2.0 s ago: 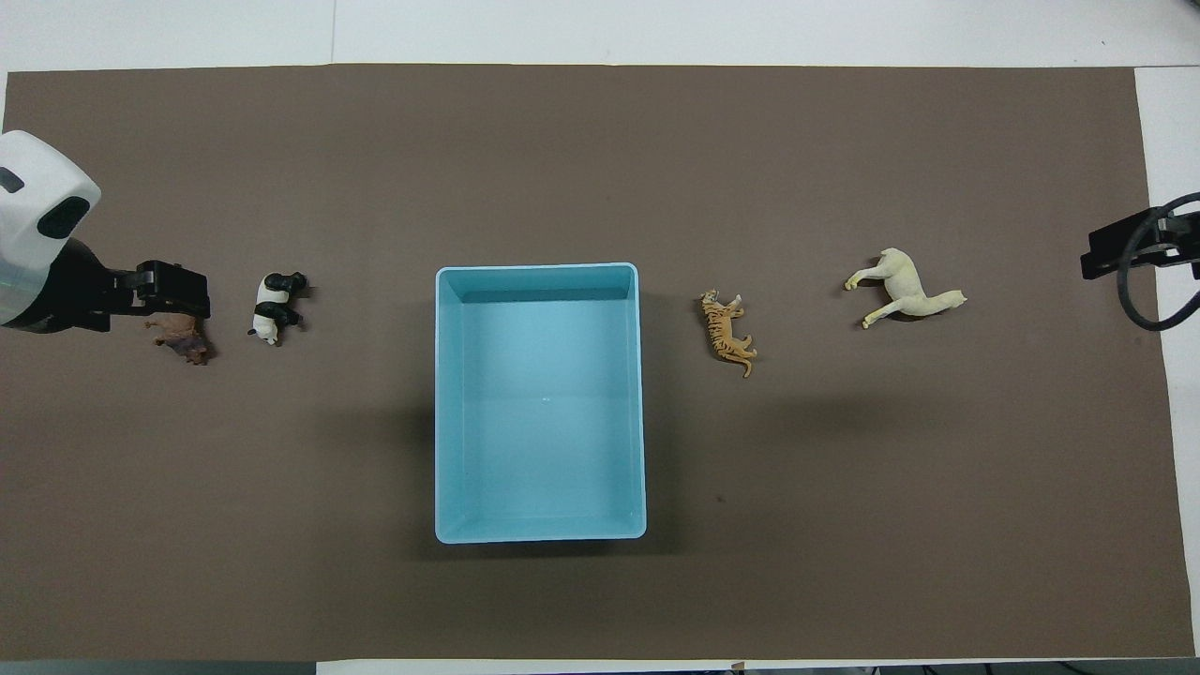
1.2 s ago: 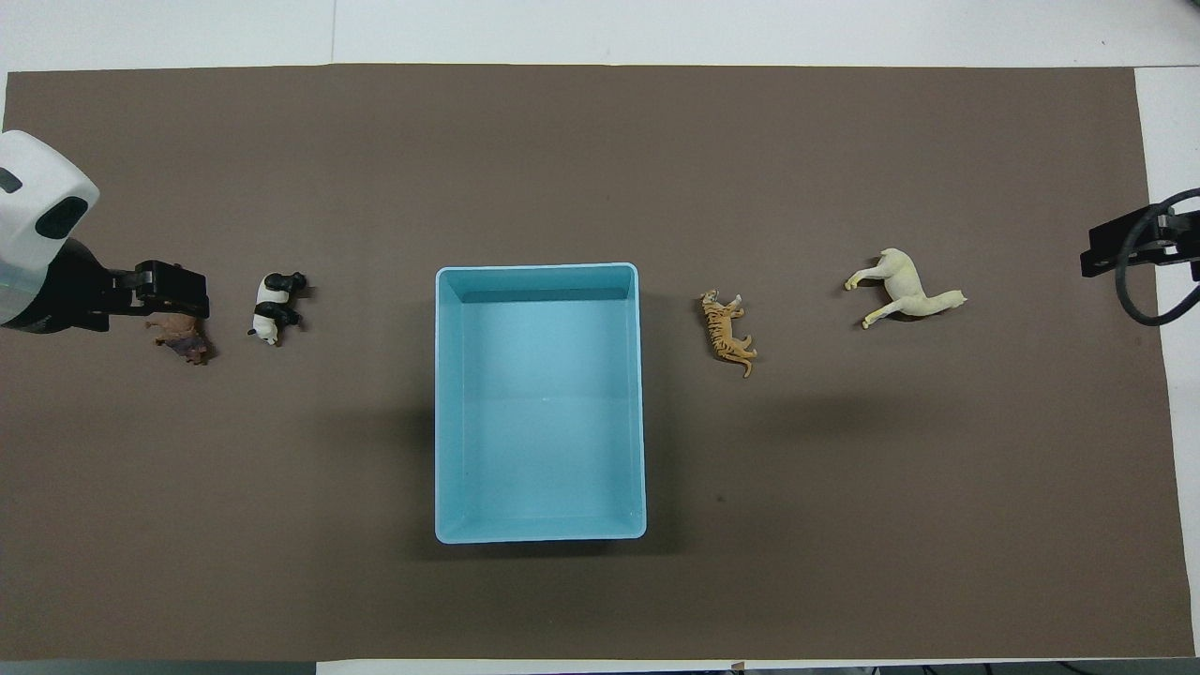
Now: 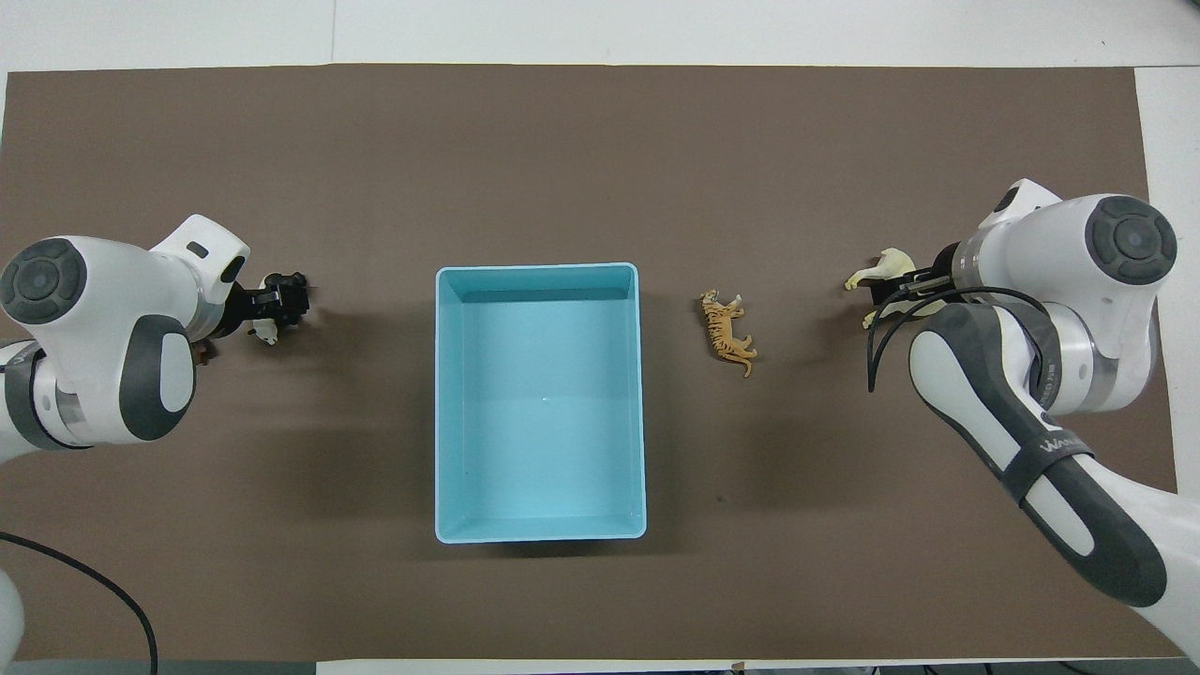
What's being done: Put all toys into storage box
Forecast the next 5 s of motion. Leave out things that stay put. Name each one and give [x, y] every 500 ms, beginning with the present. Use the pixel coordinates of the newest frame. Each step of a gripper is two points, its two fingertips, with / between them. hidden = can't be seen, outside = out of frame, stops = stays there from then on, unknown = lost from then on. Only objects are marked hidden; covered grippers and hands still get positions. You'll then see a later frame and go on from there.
black and white toy panda: [278, 308] [277, 307] [276, 293] [349, 284] [506, 370] [531, 417] [531, 424] hidden hidden hidden [531, 426]
cream toy llama: [904, 289] [904, 288] [900, 283] [929, 259] [975, 242] [872, 273] [631, 334] hidden [555, 334] stops
robot's left gripper: [291, 298]/[226, 312] [305, 306]/[243, 318] [291, 294]/[249, 302] [362, 278]/[316, 296] [548, 374]/[501, 395] [464, 337]/[391, 373] [200, 296]/[118, 317] [181, 303]/[110, 315] [178, 304]/[108, 314] [190, 309]/[122, 319] [197, 313]/[131, 323]
robot's right gripper: [944, 278]/[879, 292] [928, 272]/[867, 288] [903, 274]/[876, 281] [931, 250]/[902, 259] [1000, 232]/[962, 243] [943, 245]/[904, 255] [654, 323]/[616, 328] [556, 343]/[520, 347] [610, 321]/[533, 322] [789, 225]/[712, 234] [772, 265]/[706, 276]

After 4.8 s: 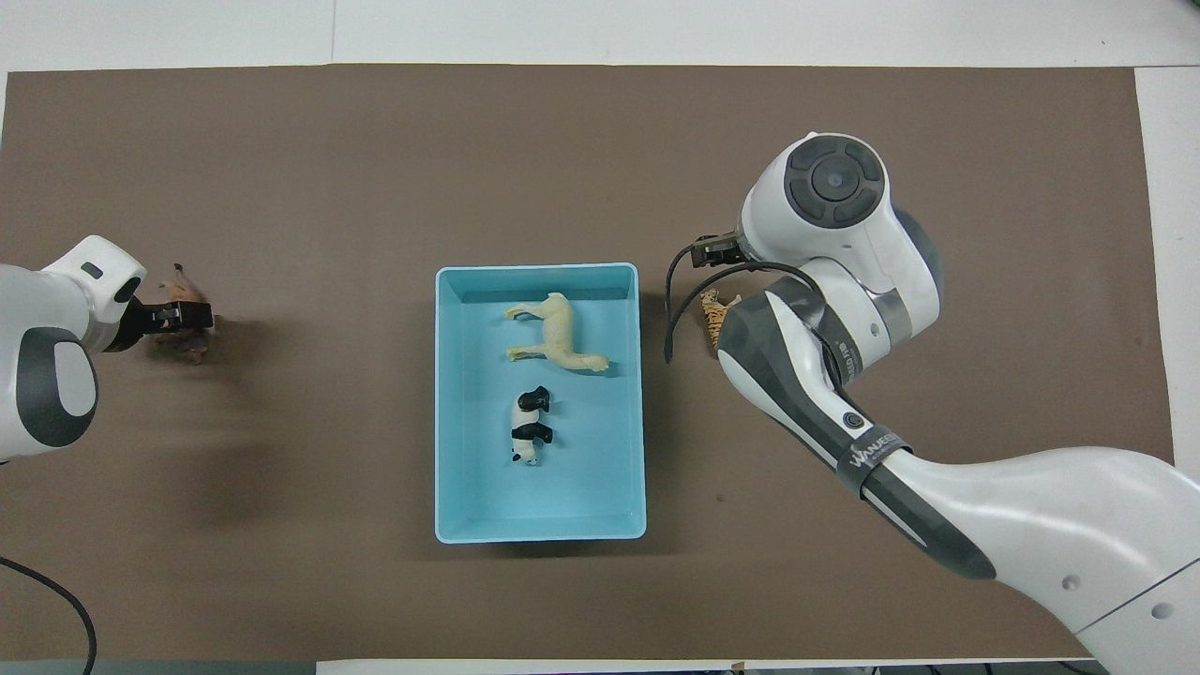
brown toy lion: [186, 321] [183, 319] [173, 313] [200, 292] [363, 318] [487, 360] [486, 370] hidden [478, 367] stops
orange striped toy tiger: [726, 332] [726, 332] [726, 332] [723, 332] [741, 308] [757, 284] [686, 318] hidden [504, 383] stops
robot's left gripper: [196, 312]/[129, 322] [196, 313]/[136, 323] [184, 312]/[157, 316] [203, 276]/[174, 284] [400, 290]/[371, 306] [508, 346]/[453, 374] [392, 329]/[310, 363] [212, 322]/[114, 344] [173, 308]/[77, 326] [165, 317]/[71, 337] [180, 308]/[86, 325]
robot's right gripper: [784, 244]/[715, 254] [761, 290]/[696, 300] [751, 308]/[688, 316] [738, 313]/[700, 318] [760, 297]/[719, 302] [783, 267]/[736, 270] [722, 283]/[674, 284] [564, 355]/[514, 360] [562, 350]/[486, 352] [733, 219]/[652, 220] [950, 194]/[865, 184]

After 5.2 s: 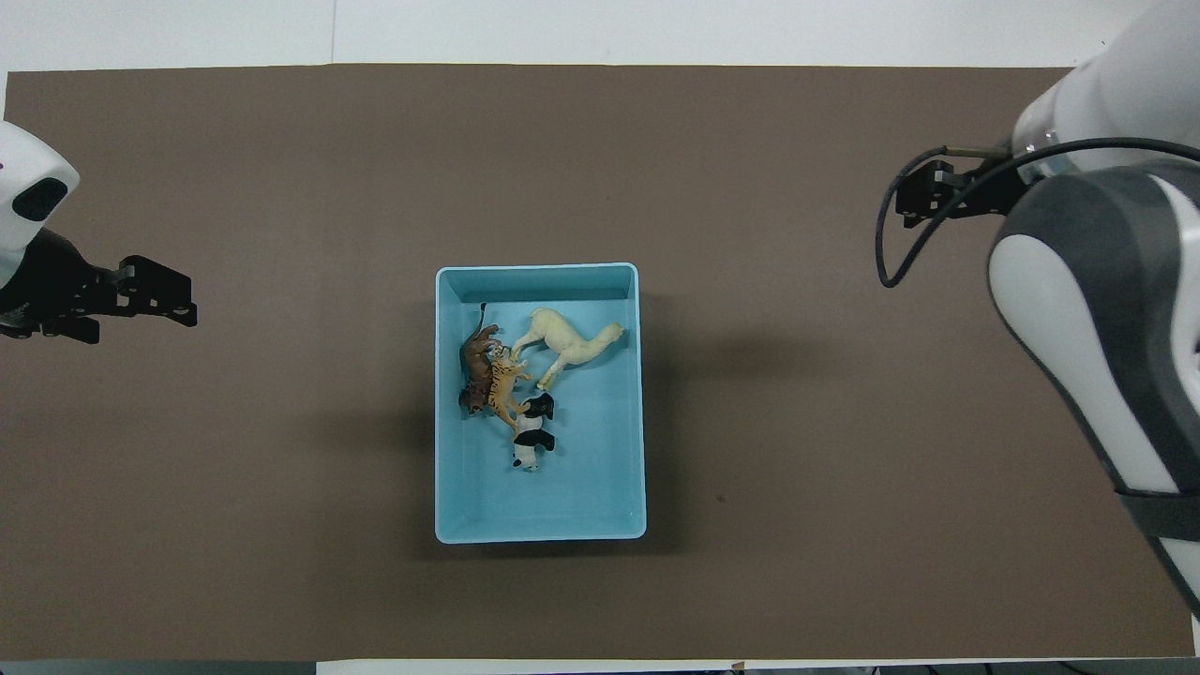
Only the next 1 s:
robot's right gripper: [1009, 229]/[915, 219] [1149, 300]/[1047, 291] [1172, 303]/[1070, 291]

